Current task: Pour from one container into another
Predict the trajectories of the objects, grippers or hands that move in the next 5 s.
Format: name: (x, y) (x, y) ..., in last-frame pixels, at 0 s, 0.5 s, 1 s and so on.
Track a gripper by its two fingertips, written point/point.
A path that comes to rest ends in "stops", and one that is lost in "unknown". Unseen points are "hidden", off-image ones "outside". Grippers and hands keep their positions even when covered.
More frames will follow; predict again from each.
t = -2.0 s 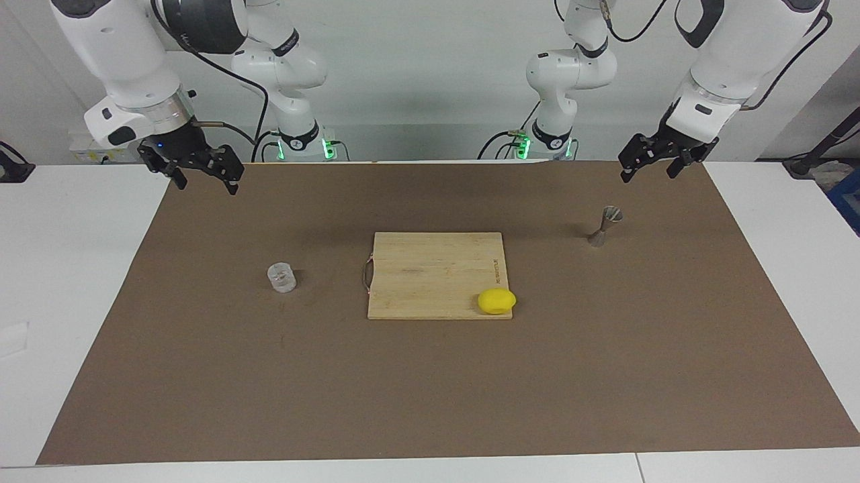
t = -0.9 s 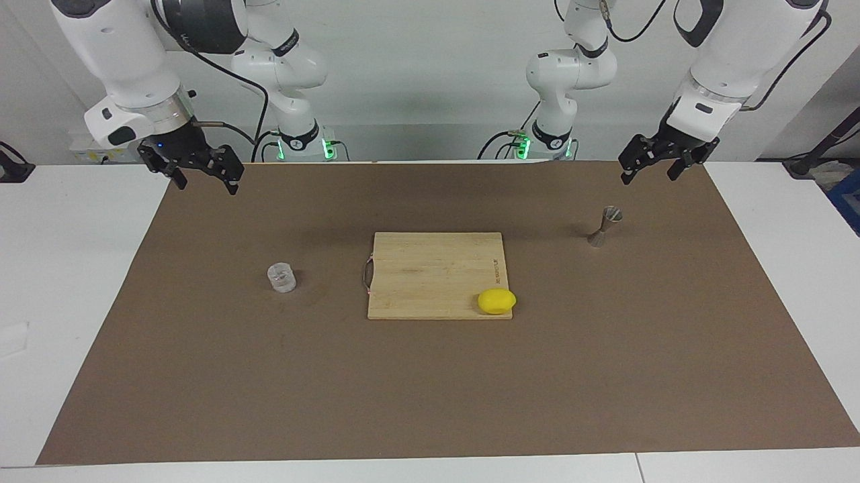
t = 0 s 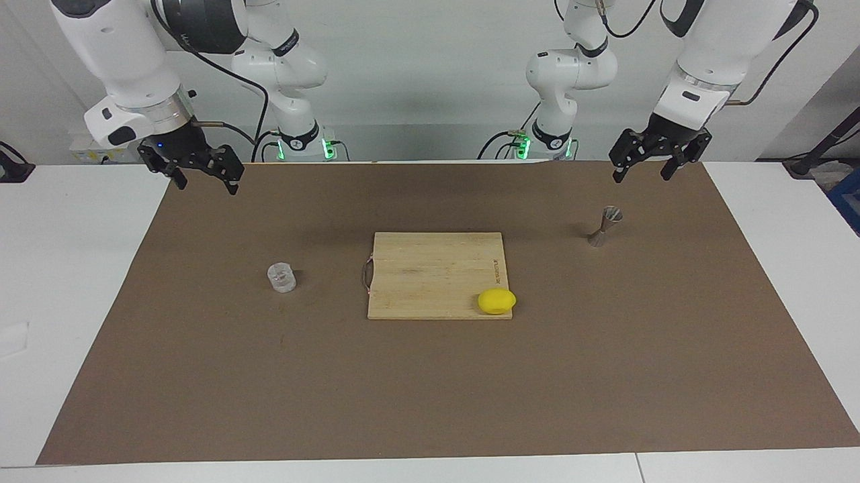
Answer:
robot's left gripper: (620, 178)/(665, 175) (612, 176)/(656, 176) (626, 175)/(663, 195) (659, 194)/(682, 228) (665, 205)/(677, 240) (649, 202)/(656, 233) (635, 203)/(644, 234) (613, 207)/(620, 239) (611, 209)/(619, 239) (609, 213)/(614, 234) (608, 216)/(613, 232)

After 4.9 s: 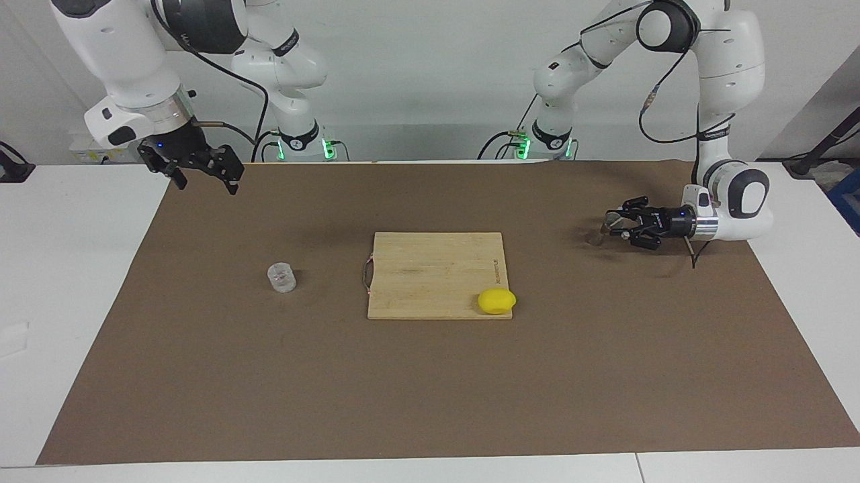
metal jigger: (603, 227) (595, 224) (561, 223) (532, 221) (487, 224) (444, 235) (416, 244) stops
robot's left gripper: (608, 216)/(613, 232) (602, 211)/(604, 227) (569, 208)/(570, 224) (540, 205)/(541, 222) (493, 206)/(493, 224) (446, 222)/(449, 239) (411, 229)/(414, 244) (410, 235)/(413, 249) (414, 224)/(421, 251) (468, 211)/(472, 237) (565, 200)/(566, 223)
robot's right gripper: (185, 185)/(233, 190) (185, 185)/(233, 190) (185, 185)/(233, 190) (185, 185)/(233, 190) (185, 185)/(233, 190) (185, 185)/(233, 190) (185, 185)/(233, 190) (185, 185)/(233, 190) (180, 185)/(227, 191) (190, 180)/(225, 199) (220, 200)/(234, 228)

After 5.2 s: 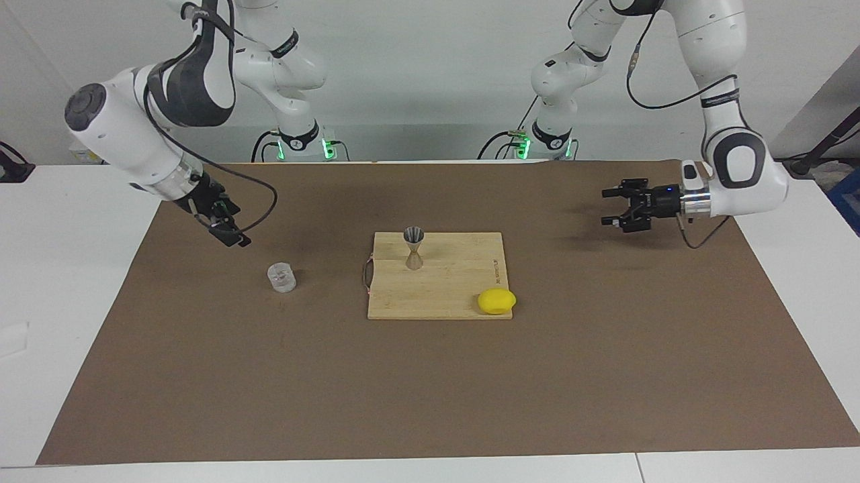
small clear cup: (281, 276) (281, 276) (281, 276) (281, 276) (281, 276) (284, 276) (297, 272) (322, 266) (359, 255) (385, 248) (392, 246)
robot's left gripper: (605, 196)/(605, 221) (681, 182)/(689, 217) (692, 144)/(724, 175) (643, 152)/(686, 169) (616, 171)/(659, 178) (638, 176)/(682, 180) (657, 186)/(698, 183) (651, 178)/(692, 180) (651, 182)/(694, 184) stops
robot's right gripper: (237, 214)/(247, 243) (249, 253)/(251, 284) (264, 263)/(262, 295) (273, 261)/(273, 292) (282, 261)/(282, 290) (288, 267)/(288, 286) (293, 266)/(292, 283) (331, 259)/(330, 277) (364, 250)/(363, 268) (391, 243)/(391, 260) (396, 240)/(397, 256)

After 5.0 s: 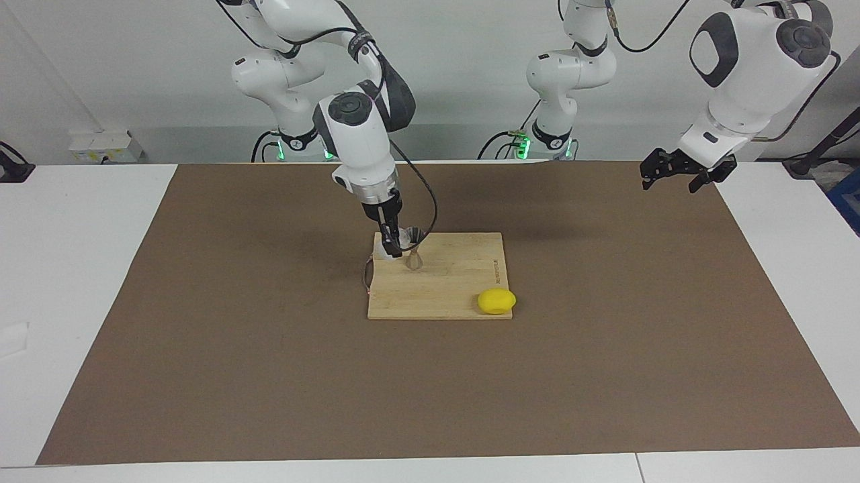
small clear cup: (392, 246) (391, 244) (393, 239) (395, 234) (394, 231) (391, 230) (390, 228) (390, 229) (384, 237) (362, 249) (304, 266)
robot's right gripper: (396, 239)/(397, 256) (395, 237)/(398, 253) (396, 235)/(400, 250) (398, 231)/(403, 246) (397, 229)/(404, 243) (396, 228)/(403, 241) (392, 227)/(400, 240) (394, 226)/(401, 239) (392, 232)/(395, 246) (370, 244)/(369, 262) (309, 261)/(309, 279)

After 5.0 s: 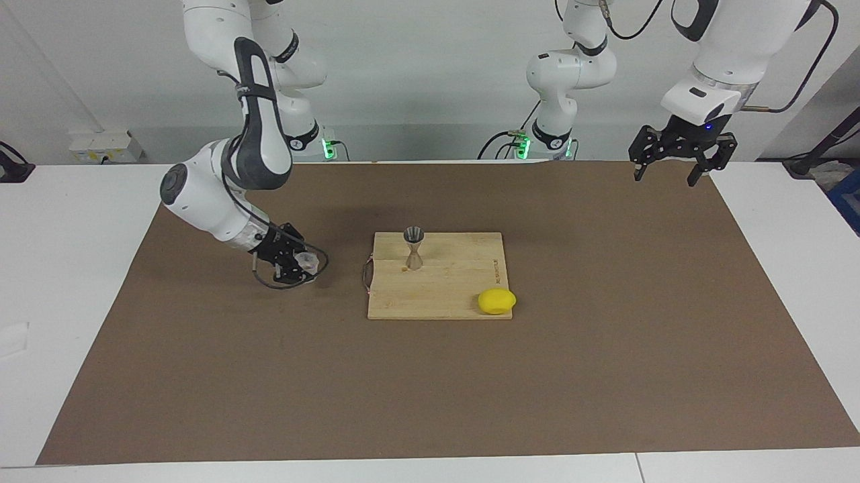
small clear cup: (305, 266) (285, 271) stops
robot's right gripper: (311, 261)/(311, 278) (292, 265)/(292, 282) (291, 260)/(288, 286) (270, 254)/(269, 283) (237, 251)/(260, 269) (240, 228)/(278, 236) (197, 198)/(244, 204) (189, 197)/(239, 199) (193, 189)/(242, 191) stops

